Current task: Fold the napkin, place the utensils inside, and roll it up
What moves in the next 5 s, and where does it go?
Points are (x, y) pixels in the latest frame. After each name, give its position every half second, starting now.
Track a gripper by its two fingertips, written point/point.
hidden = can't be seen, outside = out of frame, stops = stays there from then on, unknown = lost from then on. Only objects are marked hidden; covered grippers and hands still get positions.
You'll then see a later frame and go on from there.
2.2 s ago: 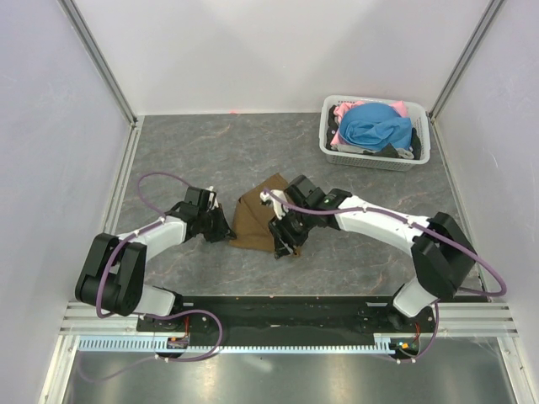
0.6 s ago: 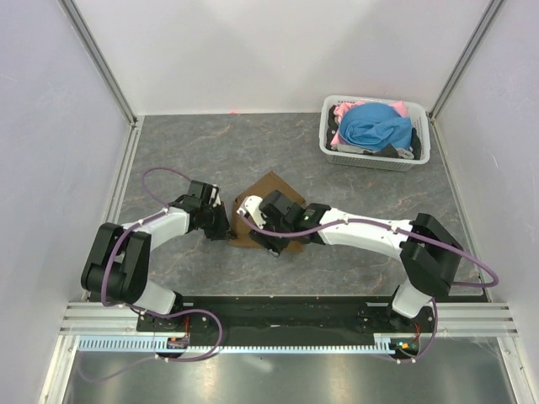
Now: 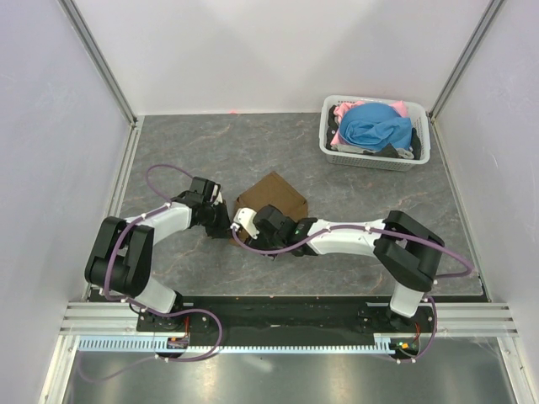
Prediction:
brown cloth napkin: (270, 214) (270, 213) (271, 222) (274, 233) (279, 235) (282, 232) (282, 231) (282, 231) (282, 231) (282, 231) (282, 225)
robot's left gripper: (236, 236)/(236, 236) (237, 235)/(237, 235) (225, 226)/(237, 222) (226, 232)/(238, 229) (243, 237)/(255, 237) (245, 243)/(256, 243) (242, 242)/(255, 242) (230, 244)/(244, 241) (234, 241)/(245, 238) (242, 240)/(244, 240) (247, 236)/(247, 236)
robot's right gripper: (262, 249)/(268, 235) (263, 245)/(267, 236) (265, 248)/(266, 246) (267, 256)/(267, 256) (269, 259)/(270, 259) (271, 253)/(271, 254) (271, 253)/(272, 253) (272, 251)/(272, 252) (272, 251)/(272, 252) (272, 251)/(272, 251) (274, 241)/(281, 239)

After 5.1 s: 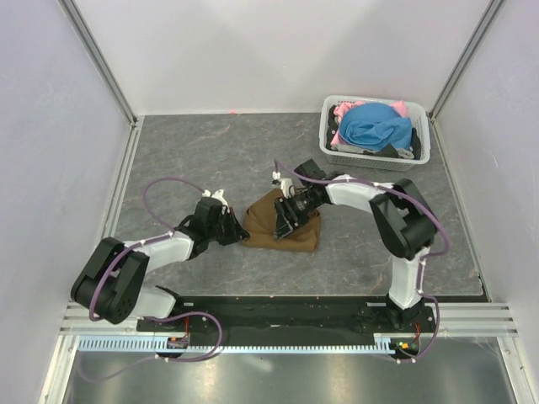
robot's left gripper: (248, 235)/(248, 235) (248, 235)/(248, 235) (247, 236)/(247, 236) (246, 236)/(246, 236) (246, 236)/(246, 236) (247, 236)/(247, 236) (247, 236)/(247, 236) (230, 232)/(245, 228) (234, 231)/(247, 227) (245, 231)/(245, 231) (246, 232)/(246, 232)
robot's right gripper: (275, 238)/(283, 234) (288, 239)/(301, 227) (295, 250)/(309, 237) (301, 254)/(307, 248) (292, 254)/(304, 243) (269, 245)/(277, 233) (271, 245)/(273, 243) (272, 243)/(272, 243) (272, 243)/(272, 243) (272, 243)/(272, 243) (269, 237)/(278, 226)

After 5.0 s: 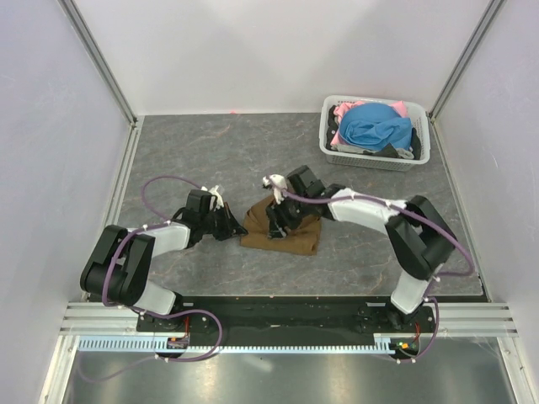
robot's left gripper: (246, 232)/(246, 232) (246, 234)/(246, 234) (246, 235)/(246, 235) (235, 235)/(244, 231) (219, 233)/(232, 228) (230, 241)/(242, 236) (243, 242)/(247, 240) (245, 242)/(245, 242) stops
robot's right gripper: (269, 237)/(278, 226) (266, 250)/(275, 232) (269, 251)/(275, 235) (266, 247)/(267, 243) (266, 250)/(267, 249) (266, 254)/(267, 253) (266, 254)/(267, 254) (266, 249)/(271, 246) (273, 257)/(281, 239) (273, 254)/(280, 235) (275, 254)/(278, 245)

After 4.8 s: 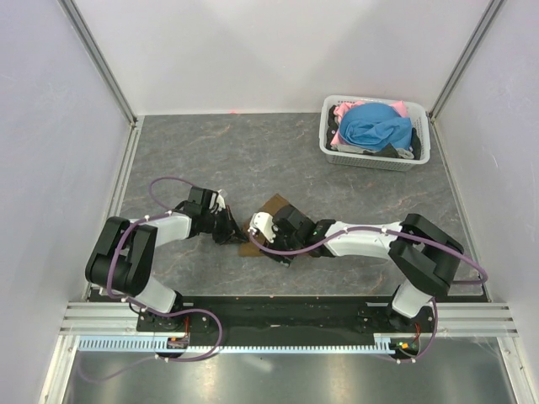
brown cloth napkin: (278, 231) (277, 234) (275, 238) (276, 241) (276, 243) (277, 241) (277, 241) (277, 242) (277, 243) (275, 244) (272, 246)
robot's left gripper: (247, 240)/(247, 240) (238, 238)/(249, 233) (228, 233)/(241, 230) (234, 239)/(243, 237) (243, 241)/(243, 241) (244, 240)/(244, 240) (244, 240)/(244, 240) (244, 240)/(244, 240) (244, 240)/(244, 240) (233, 234)/(245, 229) (227, 235)/(237, 232)
robot's right gripper: (274, 258)/(281, 240) (273, 253)/(275, 249) (270, 252)/(272, 249) (269, 255)/(270, 254) (268, 255)/(273, 254) (272, 241)/(283, 229) (274, 255)/(282, 236) (277, 256)/(283, 241) (276, 255)/(283, 241) (274, 251)/(276, 247) (271, 253)/(272, 251)

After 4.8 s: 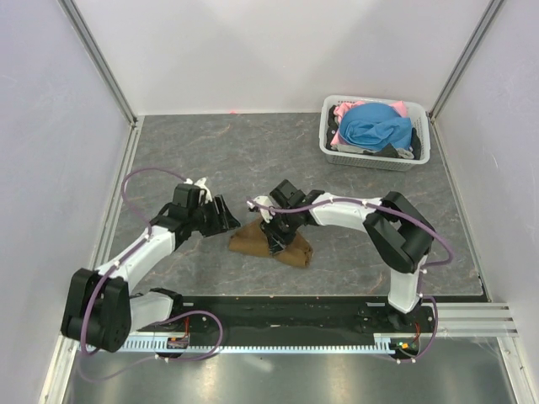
robot's left gripper: (226, 229)/(239, 224) (230, 236)/(239, 234) (239, 239)/(239, 239) (244, 237)/(244, 237) (244, 237)/(244, 237) (244, 238)/(244, 238) (242, 238)/(246, 236) (230, 226)/(242, 222) (234, 234)/(239, 232) (241, 236)/(241, 236) (244, 235)/(244, 235)
robot's right gripper: (271, 252)/(273, 250) (270, 254)/(272, 253) (270, 255)/(272, 254) (271, 242)/(280, 235) (267, 259)/(277, 237) (265, 260)/(273, 240) (271, 254)/(274, 248) (268, 254)/(270, 250) (266, 255)/(268, 253) (266, 252)/(272, 245) (271, 242)/(281, 227)

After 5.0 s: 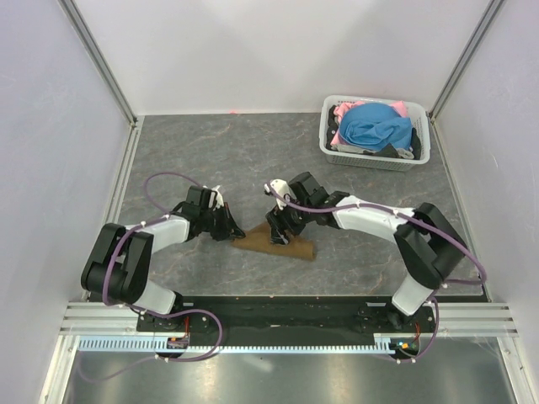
robot's left gripper: (244, 235)/(244, 235) (243, 236)/(243, 236) (243, 237)/(243, 237) (238, 237)/(247, 233) (225, 231)/(239, 226) (231, 233)/(241, 230) (239, 238)/(239, 238) (240, 239)/(240, 239) (241, 239)/(241, 239) (242, 237)/(243, 236) (230, 225)/(240, 222)
robot's right gripper: (271, 242)/(282, 228) (265, 251)/(273, 232) (268, 258)/(275, 241) (270, 252)/(274, 243) (269, 251)/(272, 245) (266, 252)/(270, 249) (266, 252)/(270, 250) (267, 240)/(277, 229) (265, 255)/(273, 236) (270, 256)/(274, 244) (267, 255)/(270, 248)

